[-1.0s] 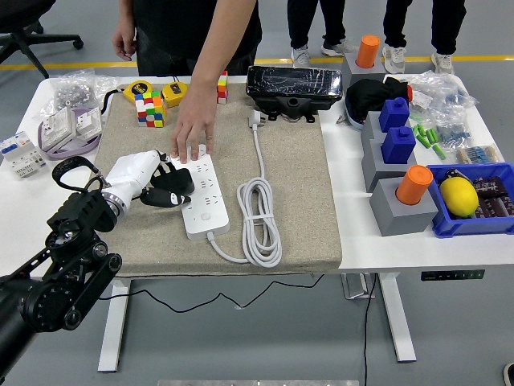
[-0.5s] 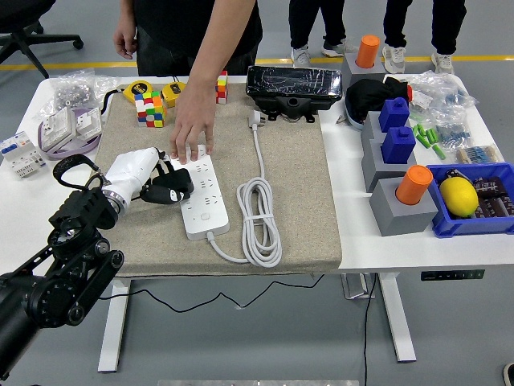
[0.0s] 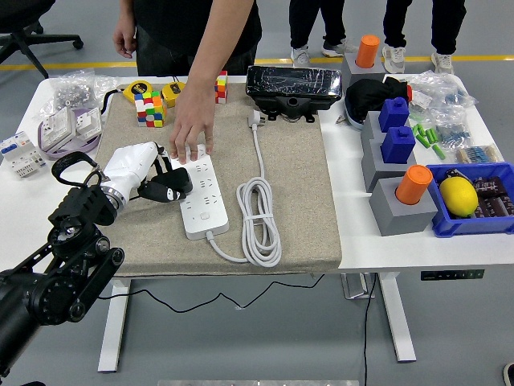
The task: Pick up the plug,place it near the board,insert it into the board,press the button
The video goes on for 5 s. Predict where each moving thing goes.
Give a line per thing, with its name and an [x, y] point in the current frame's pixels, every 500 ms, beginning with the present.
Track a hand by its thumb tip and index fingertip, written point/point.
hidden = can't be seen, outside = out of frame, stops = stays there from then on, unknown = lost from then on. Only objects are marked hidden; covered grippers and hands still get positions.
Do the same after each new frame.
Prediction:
black power adapter plug: [172, 183] [166, 164] [137, 171] [129, 192] stops
white and black five-fingered robot hand: [184, 195]/[171, 171] [178, 177]/[164, 153] [151, 183]/[134, 159] [142, 203]/[126, 180] [147, 169]/[124, 135] [152, 136]/[141, 106] [121, 117]/[134, 101] [108, 117]/[123, 105] [125, 126]/[128, 115] [146, 148]/[139, 136] [159, 156]/[139, 130]
human hand on the left: [129, 51]/[130, 57] [129, 51]/[130, 57] [105, 32]/[104, 39] outside outside outside outside outside outside outside outside
human hand on the right: [178, 133]/[173, 157] [178, 133]/[173, 156] [177, 121]/[174, 156] [156, 72]/[169, 78] outside outside outside outside outside outside outside

